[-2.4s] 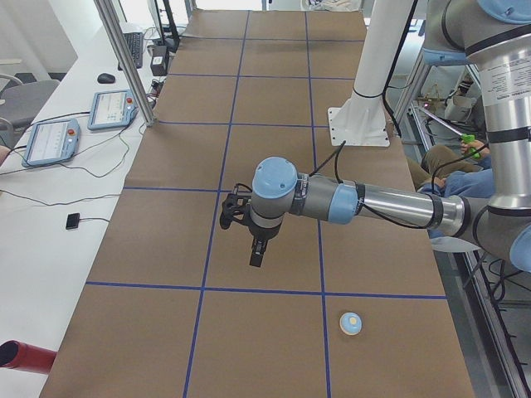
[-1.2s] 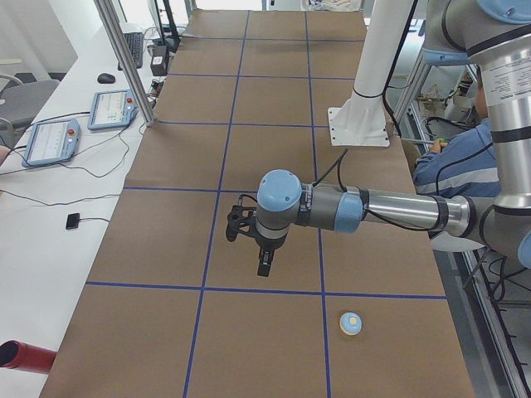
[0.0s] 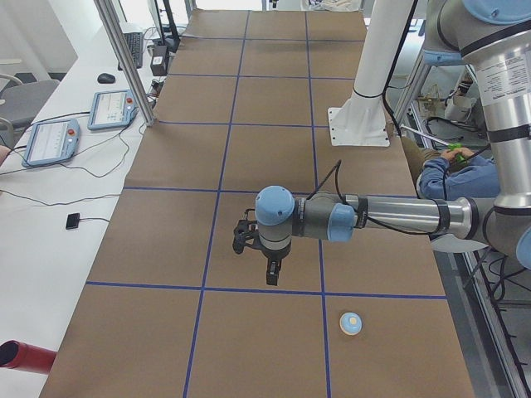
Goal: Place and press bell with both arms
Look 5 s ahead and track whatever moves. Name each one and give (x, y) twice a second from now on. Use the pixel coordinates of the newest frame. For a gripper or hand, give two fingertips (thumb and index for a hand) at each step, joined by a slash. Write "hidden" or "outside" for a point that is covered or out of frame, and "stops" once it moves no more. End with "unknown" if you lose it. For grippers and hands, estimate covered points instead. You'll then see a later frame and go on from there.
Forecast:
robot's left gripper: (273, 279)/(278, 251) (292, 300)/(296, 272) (317, 326)/(317, 297) (331, 336)/(329, 307) (330, 332)/(332, 303) (337, 336)/(342, 308) (341, 333)/(347, 305) (346, 335)/(351, 308) stops

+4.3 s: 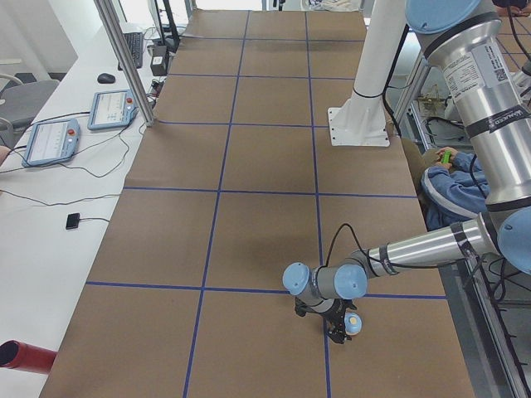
small blue and white bell: (351, 323) (352, 323) (351, 320) (331, 287) (312, 254) (292, 219) (261, 171) (253, 144) (247, 121) stops
human hand on the left: (445, 153)/(437, 153) (445, 153)/(437, 153) (445, 153)/(437, 153) outside outside outside (435, 178)/(429, 177) (436, 181)/(429, 180) (436, 184)/(429, 183) (433, 186)/(426, 185) (431, 187)/(423, 186)
robot's left gripper: (349, 338)/(354, 310) (348, 337)/(354, 310) (350, 334)/(355, 313) (344, 320)/(348, 301) (325, 281)/(331, 264) (288, 230)/(295, 215) (253, 167)/(259, 154) (244, 132)/(247, 122) (246, 128)/(247, 119) (248, 126)/(248, 118) (251, 125)/(251, 116)

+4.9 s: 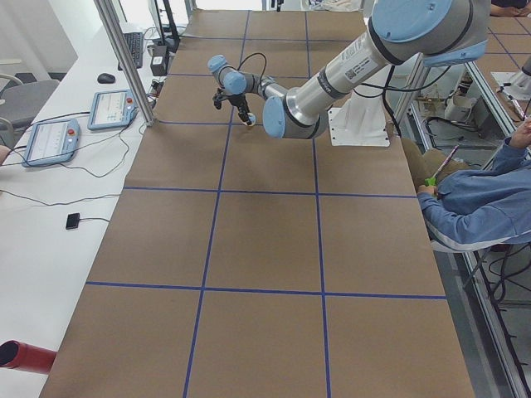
human hand on the right: (524, 124)/(529, 119) (520, 117)/(523, 111) (516, 110)/(517, 103) (514, 109)/(514, 103) outside outside outside outside outside outside outside
robot's left gripper: (250, 125)/(250, 117) (253, 125)/(253, 116) (252, 125)/(252, 115) (244, 118)/(243, 105) (250, 131)/(249, 115) (250, 157)/(250, 139) (246, 184)/(250, 163) (246, 188)/(249, 168) stops
robot's right gripper: (278, 13)/(273, 9) (278, 13)/(272, 9) (277, 13)/(272, 9) (270, 13)/(265, 9) (254, 19)/(251, 14) (248, 52)/(249, 46) (258, 91)/(259, 82) (255, 110)/(255, 106) (253, 113)/(253, 113) (253, 115)/(253, 115) (251, 118)/(251, 118)

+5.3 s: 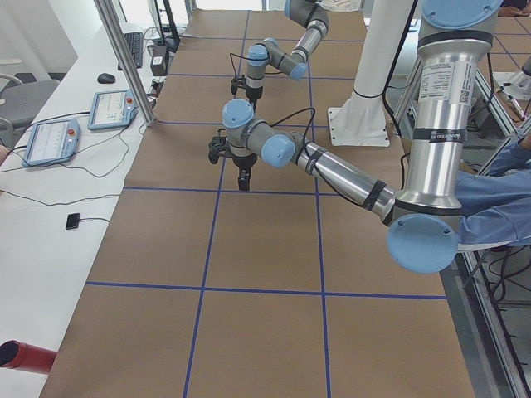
human hand on the left: outside outside outside (426, 187)/(421, 187) (428, 187)/(421, 187) (429, 187)/(421, 186) (430, 185)/(423, 185) (431, 184)/(424, 183) (436, 175)/(430, 173) stops
robot's left gripper: (246, 189)/(250, 168) (246, 189)/(250, 167) (245, 191)/(250, 170) (237, 217)/(246, 195) (227, 258)/(239, 233) (234, 274)/(245, 246) (235, 277)/(245, 249) (237, 277)/(245, 248) (240, 279)/(248, 251) (239, 278)/(247, 249) (238, 275)/(247, 246)
robot's right gripper: (251, 119)/(251, 119) (250, 115)/(250, 115) (251, 88)/(251, 88) (251, 52)/(251, 52) (259, 18)/(259, 15) (268, 6)/outside stops

